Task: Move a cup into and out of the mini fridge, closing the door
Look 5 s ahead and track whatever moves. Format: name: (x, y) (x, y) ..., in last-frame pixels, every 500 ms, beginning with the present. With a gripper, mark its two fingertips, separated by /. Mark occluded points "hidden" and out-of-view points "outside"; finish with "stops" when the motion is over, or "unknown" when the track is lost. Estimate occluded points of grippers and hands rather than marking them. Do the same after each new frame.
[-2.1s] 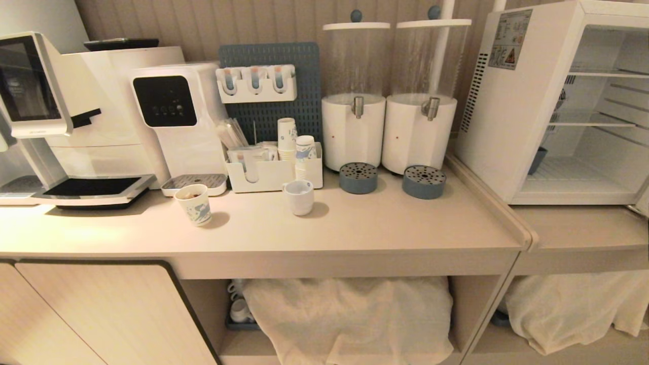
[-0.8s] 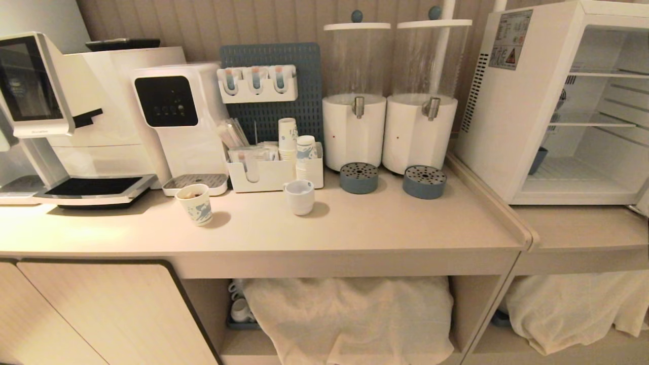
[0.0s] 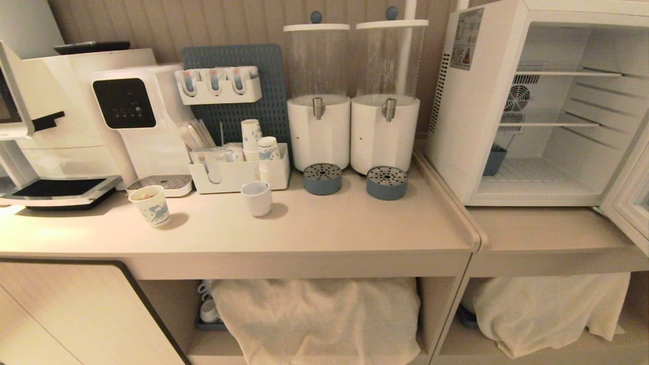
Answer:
white paper cup with blue print: hidden hidden hidden hidden (582, 149) (580, 164) (571, 169) (566, 169) stops
robot's right gripper: outside outside outside (569, 125)/(600, 127) (559, 149)/(587, 154) (558, 163)/(584, 167) (551, 169)/(576, 172) (548, 172)/(571, 175) (538, 180)/(565, 184) (536, 181)/(575, 186) (553, 167)/(598, 172)

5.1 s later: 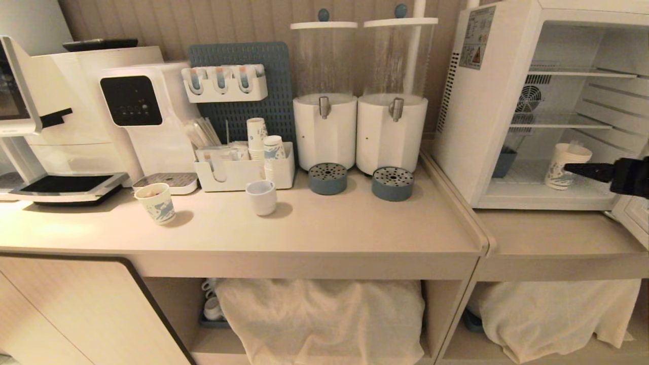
white paper cup with blue print: (566, 165) (566, 165) (566, 165) (566, 165) (566, 165) (566, 165) (566, 165) (566, 165) (565, 165) (556, 161) (534, 151)
mini fridge glass door: (635, 198) (635, 198) (635, 198) (635, 198) (635, 198) (635, 198) (635, 198) (635, 198) (634, 197) (632, 189) (628, 170)
robot's right gripper: (562, 169)/(603, 173) (609, 236)/(613, 231) outside outside outside outside outside outside stops

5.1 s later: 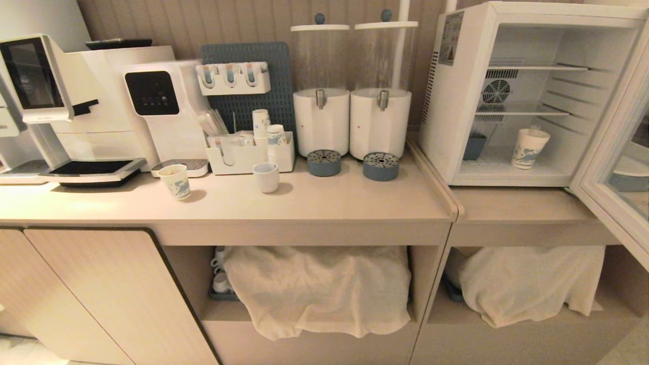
white paper cup with blue print: (528, 148) (499, 149) (465, 150) (433, 150) (403, 151) (387, 151) stops
mini fridge glass door: (627, 165) (613, 154) (590, 151) (558, 149) (521, 148) (499, 147) stops
robot's right gripper: outside outside outside outside outside outside outside outside outside outside (635, 215)/(636, 215)

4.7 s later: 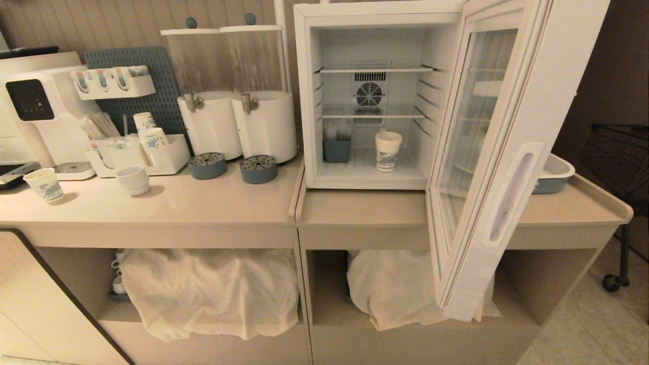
mini fridge glass door: (497, 147) (497, 147) (458, 142) (415, 130) (382, 110) stops
robot's right gripper: outside (586, 204)/(587, 204) (482, 176)/(482, 175) (427, 111)/(428, 111) (379, 104)/(380, 104) (367, 135)/(368, 135) (415, 119)/(416, 119) outside outside outside outside

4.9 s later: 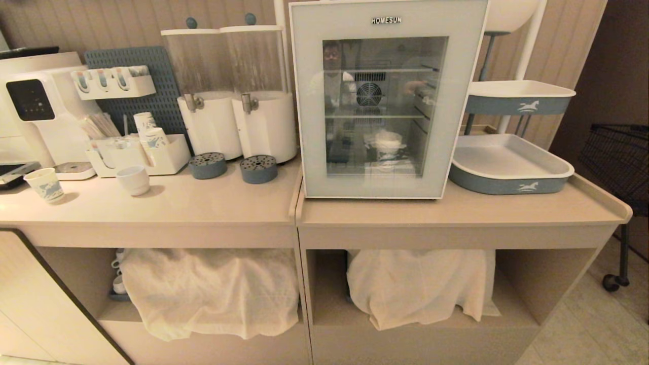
white paper cup with blue print: (387, 151) (383, 150) (383, 156) (383, 162) (380, 167) (379, 168) (385, 179) stops
mini fridge glass door: (381, 105) (378, 105) (376, 109) (375, 112) (370, 115) (369, 117) (376, 121) stops

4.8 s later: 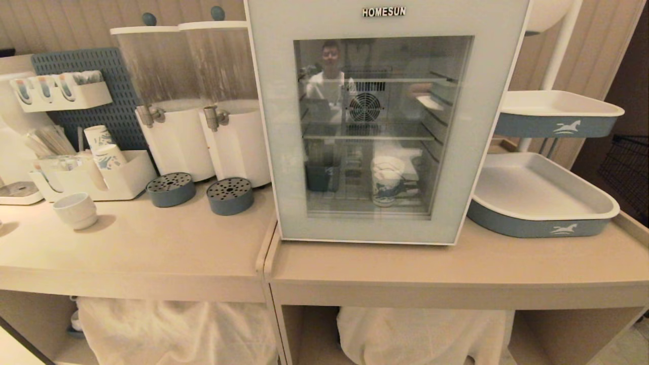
robot's left gripper: outside (54, 125)/(55, 124) (160, 156)/(160, 156) (186, 165)/(185, 167) (243, 167)/(243, 169) (245, 165)/(245, 166) (251, 163)/(250, 164) (269, 169)/(269, 170) (274, 173)/(274, 174) (268, 175)/(268, 176) (250, 174)/(251, 177)

